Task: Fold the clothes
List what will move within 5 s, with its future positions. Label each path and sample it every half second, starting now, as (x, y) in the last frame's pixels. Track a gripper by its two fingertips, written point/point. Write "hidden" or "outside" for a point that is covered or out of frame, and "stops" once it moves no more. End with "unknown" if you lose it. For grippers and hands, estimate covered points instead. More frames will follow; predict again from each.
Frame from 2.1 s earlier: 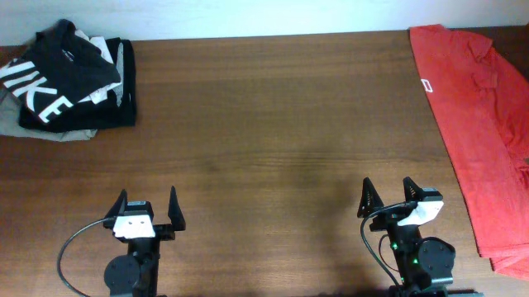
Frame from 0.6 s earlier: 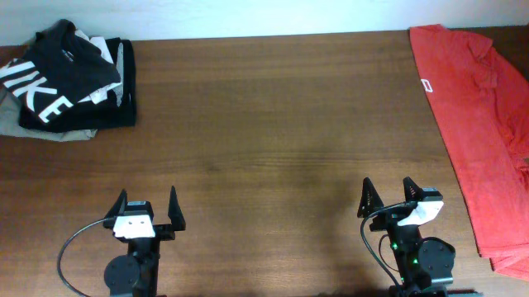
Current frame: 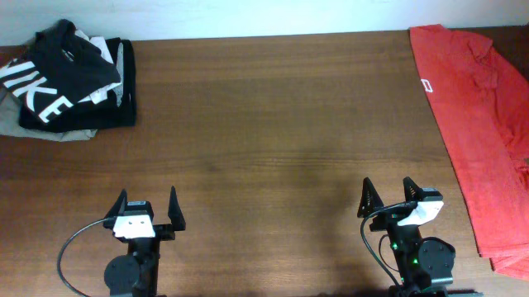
red t-shirt: (485, 136) (485, 136) (485, 136) (485, 136) (485, 136) (477, 134) (445, 124) (413, 115) (291, 112) (286, 112) (286, 112)
robot's right gripper: (367, 179)/(404, 178) (365, 177)/(400, 173) (399, 153)/(440, 152) (410, 64)/(457, 71) (466, 72)/(498, 88) (466, 75)/(488, 90) (481, 80)/(483, 82) (366, 26)/(366, 26) (162, 136)/(176, 129) (344, 107)/(380, 121) (340, 134)/(360, 140)

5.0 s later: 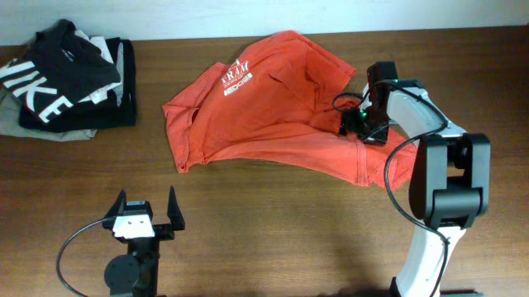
red t-shirt: (286, 112) (286, 112) (286, 112) (286, 112) (286, 122) (288, 134) (288, 139) stops
robot's left gripper: (125, 191)/(170, 187) (125, 191)/(170, 187) (125, 191)/(170, 187) (125, 191)/(170, 187) (125, 191)/(170, 187) (125, 191)/(170, 187) (145, 179)/(190, 189) (181, 105)/(212, 122) (168, 102)/(204, 94) (164, 114)/(196, 106) (172, 112)/(204, 108)
robot's right gripper: (339, 134)/(362, 141) (355, 131)/(360, 132) (353, 142)/(362, 145) (361, 143)/(361, 143) (349, 182)/(349, 182) (331, 203)/(373, 220) (319, 147)/(354, 162) stops

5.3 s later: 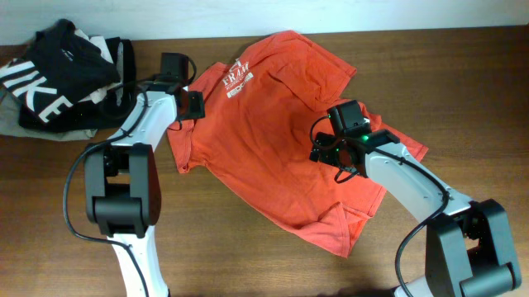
red t-shirt: (288, 139) (288, 139) (285, 139) (272, 139) (272, 139) (273, 139) (273, 139) (261, 150) (281, 166) (263, 93) (262, 86)
robot's left gripper: (170, 110)/(198, 107) (182, 111)/(184, 111) (136, 84)/(136, 84) (102, 117)/(102, 117) (103, 119)/(103, 119) (107, 124)/(107, 124) (110, 123)/(110, 123) (63, 94)/(63, 94) (1, 81)/(1, 81) (62, 8)/(62, 8) outside
robot's right gripper: (319, 151)/(354, 162) (319, 151)/(354, 162) (322, 161)/(358, 172) (314, 212)/(355, 221) (324, 248)/(351, 255) (324, 250)/(345, 256) (343, 251)/(343, 251) (417, 148)/(417, 149) outside outside outside

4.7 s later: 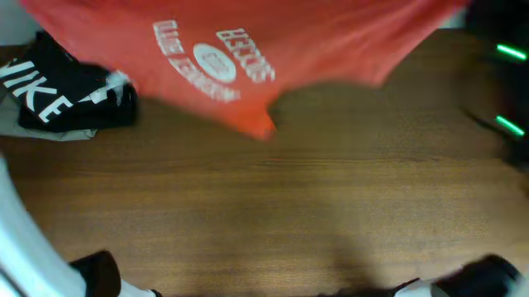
red t-shirt: (240, 40) (278, 117) (278, 132) (292, 74) (303, 38) (298, 100) (306, 133) (314, 165) (312, 173) stops
robot's left gripper: outside (105, 73)/(105, 73) (94, 83)/(94, 83) outside outside (135, 81)/(135, 81) (137, 136)/(137, 136) (136, 205)/(150, 196) (169, 126)/(169, 126) (218, 147)/(218, 147) (213, 150)/(213, 150)
robot's right gripper: outside (420, 79)/(420, 79) (439, 101)/(440, 101) outside (468, 32)/(469, 32) (448, 121)/(449, 121) (472, 193)/(472, 193) (461, 210)/(475, 225) (453, 175)/(475, 197) (401, 162)/(402, 162) (402, 173)/(402, 173)

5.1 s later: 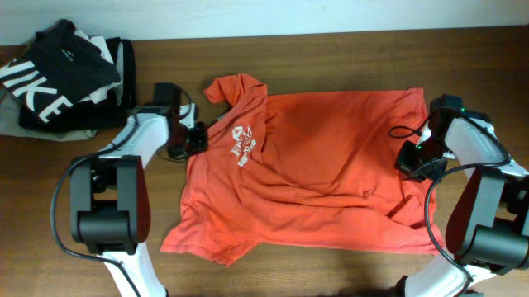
red t-shirt: (311, 173) (293, 172) (274, 172) (272, 172) (272, 173) (271, 176) (271, 176) (271, 176) (269, 175) (262, 173) (259, 172)
robot's left gripper: (205, 148)/(205, 148) (155, 157)/(155, 157) (134, 131)/(135, 131) (179, 154)/(179, 154) (176, 161)/(176, 161) (147, 159)/(147, 159) (191, 110)/(191, 110) (191, 114)/(191, 114) (186, 108)/(186, 108) (145, 115)/(146, 115) (170, 43)/(175, 43)
robot's right gripper: (402, 178)/(402, 178) (404, 176)/(404, 176) (402, 137)/(402, 137) (369, 192)/(369, 193) (393, 202)/(393, 202) (445, 190)/(445, 191) (365, 133)/(396, 147) (384, 119)/(384, 119) (380, 129)/(380, 129) (391, 131)/(391, 131) (379, 77)/(408, 90)

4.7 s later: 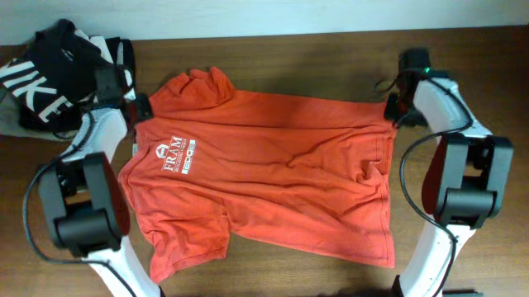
red t-shirt: (259, 172) (259, 172) (259, 172) (259, 172) (259, 172) (258, 172) (258, 171) (255, 167) (252, 164) stops
robot's left gripper: (137, 108)/(139, 108) (181, 64)/(197, 63) (157, 73)/(180, 74) (160, 72)/(185, 75) (163, 72)/(185, 74) (164, 77)/(190, 77) (174, 67)/(174, 67) (160, 51)/(160, 51) (159, 61)/(160, 61) (161, 66)/(161, 66) (159, 60)/(160, 60)
robot's right gripper: (405, 120)/(405, 120) (354, 101)/(385, 114) (312, 150)/(343, 155) (312, 151)/(343, 155) (312, 151)/(343, 155) (312, 151)/(343, 155) (312, 151)/(343, 155) (323, 149)/(353, 155) (374, 77)/(407, 87) (363, 90)/(387, 96) (375, 96)/(376, 96)

